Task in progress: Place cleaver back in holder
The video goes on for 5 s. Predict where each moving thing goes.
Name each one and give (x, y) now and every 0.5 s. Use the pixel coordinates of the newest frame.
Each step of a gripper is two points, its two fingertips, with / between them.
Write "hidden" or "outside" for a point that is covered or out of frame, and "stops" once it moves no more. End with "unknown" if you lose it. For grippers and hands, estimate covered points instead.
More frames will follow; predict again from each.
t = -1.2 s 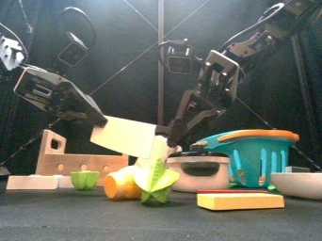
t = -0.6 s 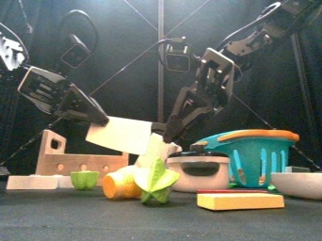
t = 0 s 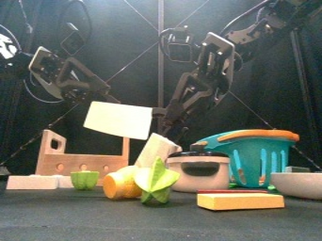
toy cleaver with black handle: (126, 119) (128, 117) (138, 95) (150, 99) (163, 103) (172, 106) (177, 111) (179, 116) (177, 115) (178, 116) (179, 118)
left gripper: (110, 88)/(121, 104) (107, 90)/(116, 105) (103, 80)/(107, 100) (93, 79)/(102, 101) (83, 78)/(96, 101) (76, 78)/(92, 102) (75, 79)/(91, 104) (74, 81)/(91, 105) (73, 82)/(90, 106) stops
right gripper: (164, 124)/(169, 123) (166, 120)/(170, 119) (173, 88)/(177, 90) (178, 87)/(183, 89) (184, 86)/(189, 88) (188, 86)/(193, 88) (190, 91)/(195, 92) (192, 97)/(197, 98) (191, 95)/(196, 96) (191, 95)/(196, 96) (192, 97)/(198, 98)

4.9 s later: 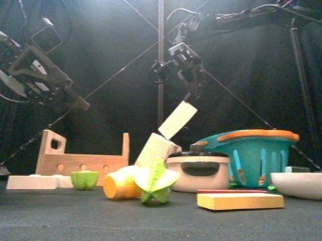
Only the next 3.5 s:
toy cleaver with black handle: (180, 117) (178, 120) (177, 123) (174, 126) (171, 128) (165, 136) (162, 138) (154, 145)
right gripper: (193, 97)/(198, 98) (192, 100)/(197, 101) (190, 104)/(195, 104) (187, 106)/(192, 106) (183, 108)/(188, 108) (179, 109)/(184, 109) (176, 107)/(182, 107) (163, 102)/(170, 102)

